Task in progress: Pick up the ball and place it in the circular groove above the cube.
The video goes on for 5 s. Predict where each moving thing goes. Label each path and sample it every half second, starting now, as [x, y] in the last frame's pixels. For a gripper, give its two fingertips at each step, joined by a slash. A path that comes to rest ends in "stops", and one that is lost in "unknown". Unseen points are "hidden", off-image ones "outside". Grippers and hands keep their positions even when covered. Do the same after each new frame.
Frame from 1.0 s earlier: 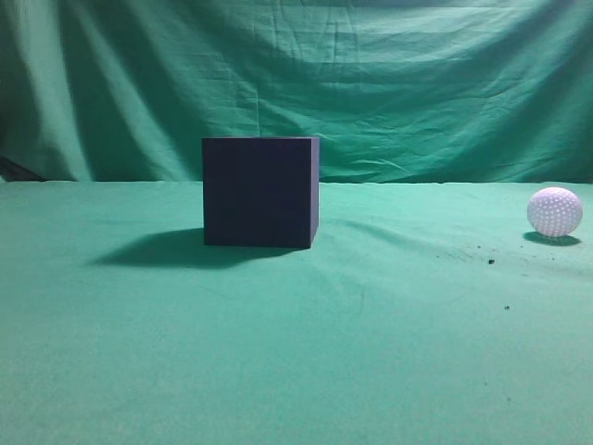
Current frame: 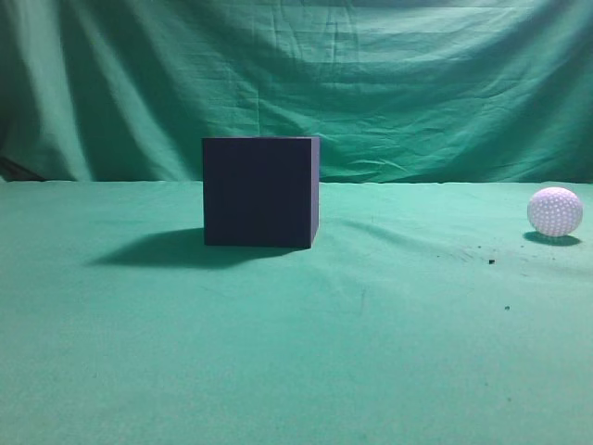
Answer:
white dimpled ball: [554, 212] [554, 212] [554, 212] [554, 212] [540, 181] [515, 125] [490, 69] [386, 34] [267, 77] [266, 115] [265, 126]
robot's right gripper: outside outside outside outside [532, 178]/[591, 173] [523, 230]/[574, 221] [518, 169]/[551, 166] [318, 45]/[352, 50] [238, 98]/[271, 100] [233, 127]/[280, 123] [280, 23]/[310, 25]

